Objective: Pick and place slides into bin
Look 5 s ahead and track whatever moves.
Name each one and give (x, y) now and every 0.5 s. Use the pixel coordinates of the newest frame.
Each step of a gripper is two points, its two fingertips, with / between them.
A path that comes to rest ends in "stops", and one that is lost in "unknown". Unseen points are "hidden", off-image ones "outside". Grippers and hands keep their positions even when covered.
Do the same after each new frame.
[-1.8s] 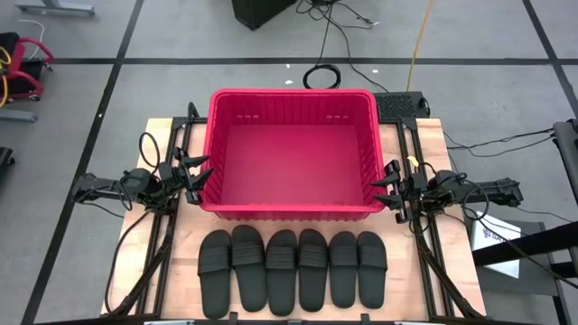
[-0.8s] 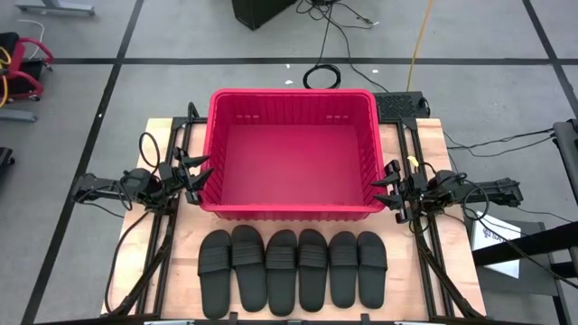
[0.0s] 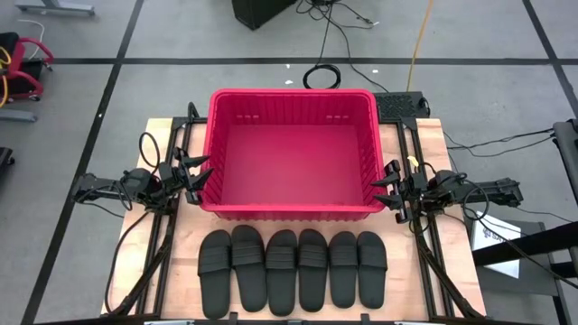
robot's left gripper: (209, 157)/(213, 168) (209, 157)/(213, 168) (209, 157)/(212, 168) (188, 143)/(192, 154) (188, 140)/(190, 149) (191, 142)/(194, 153) (178, 157)/(174, 172) (188, 175)/(181, 190) (205, 208)/(198, 225) (214, 236)/(212, 254) (220, 257)/(224, 273)
robot's right gripper: (371, 198)/(369, 188) (371, 198)/(369, 188) (371, 198)/(369, 188) (371, 197)/(369, 188) (382, 192)/(379, 182) (400, 184)/(396, 173) (394, 186)/(390, 175) (387, 191)/(383, 179) (382, 209)/(376, 196) (382, 211)/(377, 198) (377, 209)/(372, 196)

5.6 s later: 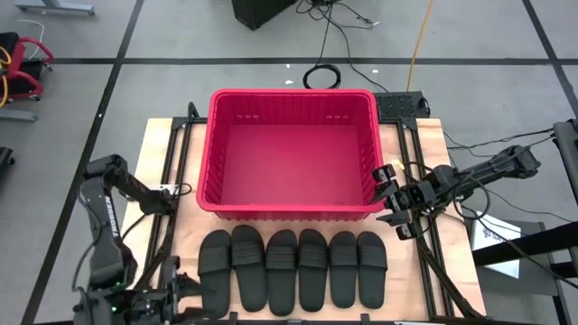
robot's left gripper: (215, 297)/(215, 315) (199, 286)/(189, 307) (219, 293)/(209, 311) (224, 296)/(216, 313) (228, 301)/(222, 316) (221, 286)/(216, 299) (225, 278)/(221, 291) (219, 265)/(216, 276) (224, 257)/(221, 268) (218, 248)/(216, 259) (219, 249)/(218, 255)
robot's right gripper: (378, 217)/(373, 204) (378, 217)/(373, 204) (374, 216)/(368, 204) (368, 219)/(363, 207) (367, 219)/(362, 207) (367, 220)/(362, 207) (363, 217)/(359, 204) stops

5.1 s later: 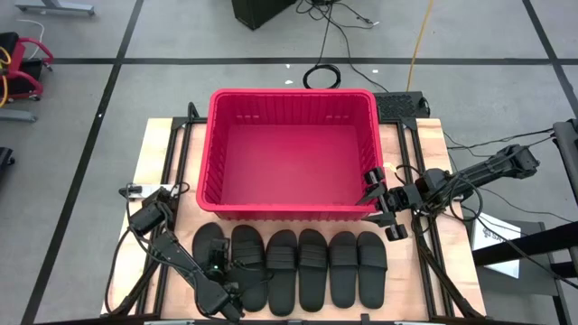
black slide sandal: (210, 266) (208, 270) (207, 274) (210, 281) (219, 278) (232, 249) (242, 198) (242, 158) (248, 147) (243, 145) (239, 147)
robot's left gripper: (219, 250)/(218, 254) (218, 252)/(218, 253) (219, 258)/(219, 258) (220, 259)/(220, 260) (234, 252)/(234, 253) (243, 223)/(243, 224) (248, 174)/(248, 174) (243, 132)/(243, 132) (252, 120)/(252, 120) (245, 125)/(245, 125) (239, 127)/(239, 127)
robot's right gripper: (363, 217)/(358, 205) (362, 217)/(358, 205) (360, 214)/(356, 201) (360, 214)/(356, 201) (360, 214)/(356, 201) (359, 214)/(355, 202) (353, 201)/(351, 189) (343, 175)/(344, 165) (346, 154)/(347, 144) (345, 146)/(347, 136) (346, 139)/(349, 130)

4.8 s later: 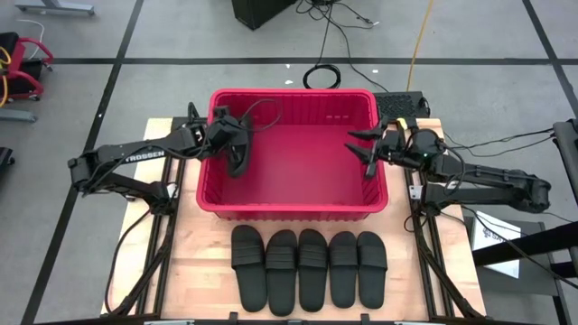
robot's left gripper: (241, 125)/(242, 125) (242, 130)/(242, 130) (244, 135)/(244, 136) (240, 134)/(240, 138) (245, 135)/(245, 143) (240, 135)/(240, 144) (243, 140)/(243, 149) (240, 143)/(240, 152) (224, 139)/(224, 147) (233, 140)/(233, 149) (239, 142)/(239, 151)
robot's right gripper: (346, 142)/(348, 132) (346, 142)/(348, 132) (345, 146)/(347, 136) (345, 146)/(347, 136) (345, 146)/(347, 137) (345, 147)/(346, 138) (344, 154)/(345, 144) stops

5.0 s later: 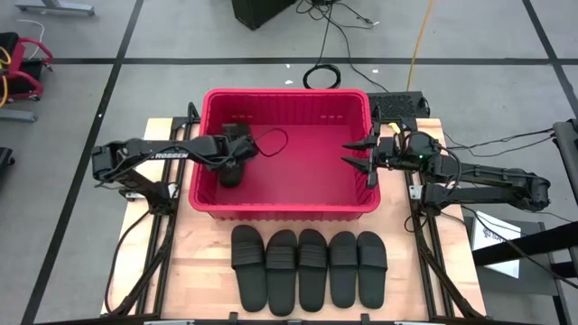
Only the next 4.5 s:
robot's left gripper: (239, 142)/(239, 151) (241, 130)/(243, 140) (245, 136)/(247, 146) (251, 161)/(253, 173) (259, 196)/(260, 207) (265, 226)/(265, 237) (263, 249)/(262, 260) (255, 265)/(255, 275) (249, 268)/(249, 278) (246, 259)/(246, 269)
robot's right gripper: (342, 156)/(343, 146) (342, 156)/(343, 146) (342, 164)/(342, 154) (342, 171)/(342, 160) (344, 179)/(342, 168) (345, 181)/(343, 170) (345, 184)/(343, 174) (347, 192)/(344, 182) stops

